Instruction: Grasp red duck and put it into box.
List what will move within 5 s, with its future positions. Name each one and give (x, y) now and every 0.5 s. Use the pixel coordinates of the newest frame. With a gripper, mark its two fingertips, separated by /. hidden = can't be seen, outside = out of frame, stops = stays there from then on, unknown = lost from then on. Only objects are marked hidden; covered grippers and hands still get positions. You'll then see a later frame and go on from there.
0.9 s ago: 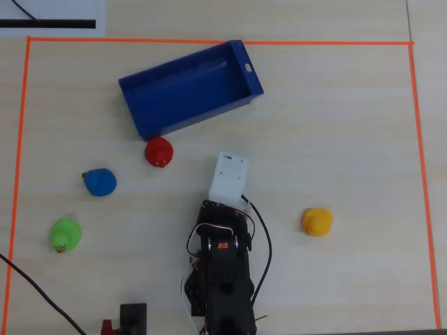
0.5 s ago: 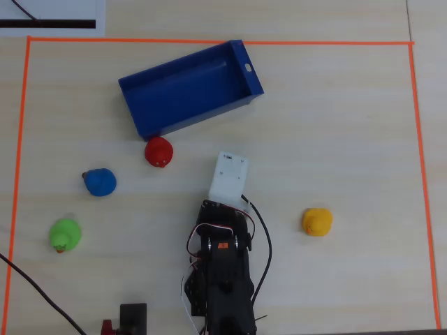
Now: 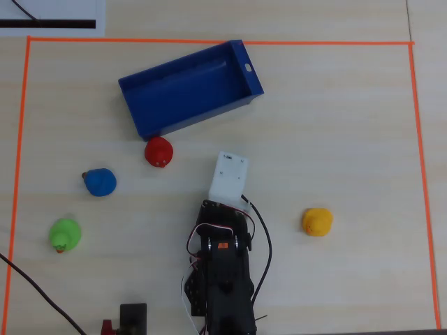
gripper: (218, 206)/(218, 206) (218, 206)/(218, 206) (218, 206)/(218, 206) (218, 206)/(218, 206) (218, 206)/(218, 206) (218, 206)/(218, 206) (218, 206)/(218, 206) (219, 188)/(201, 183) (186, 167)/(145, 159) (170, 155)/(130, 149) (173, 155)/(135, 149)

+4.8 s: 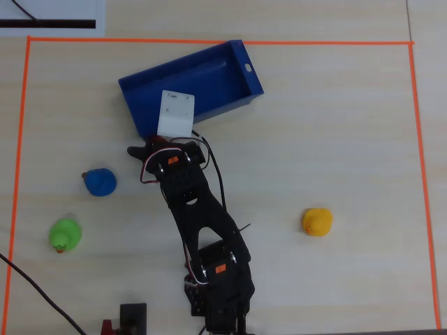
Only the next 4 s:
red duck: (159, 151) (159, 151) (160, 151) (168, 138) (174, 89) (174, 91) (175, 95) (177, 98) (177, 98)
gripper: (173, 155)/(135, 149) (176, 156)/(138, 150) (178, 156)/(153, 152) (184, 148)/(179, 147) (175, 88)/(169, 86) (186, 95)/(175, 89) (216, 116)/(216, 116) (217, 193)/(217, 193) (221, 207)/(221, 207)

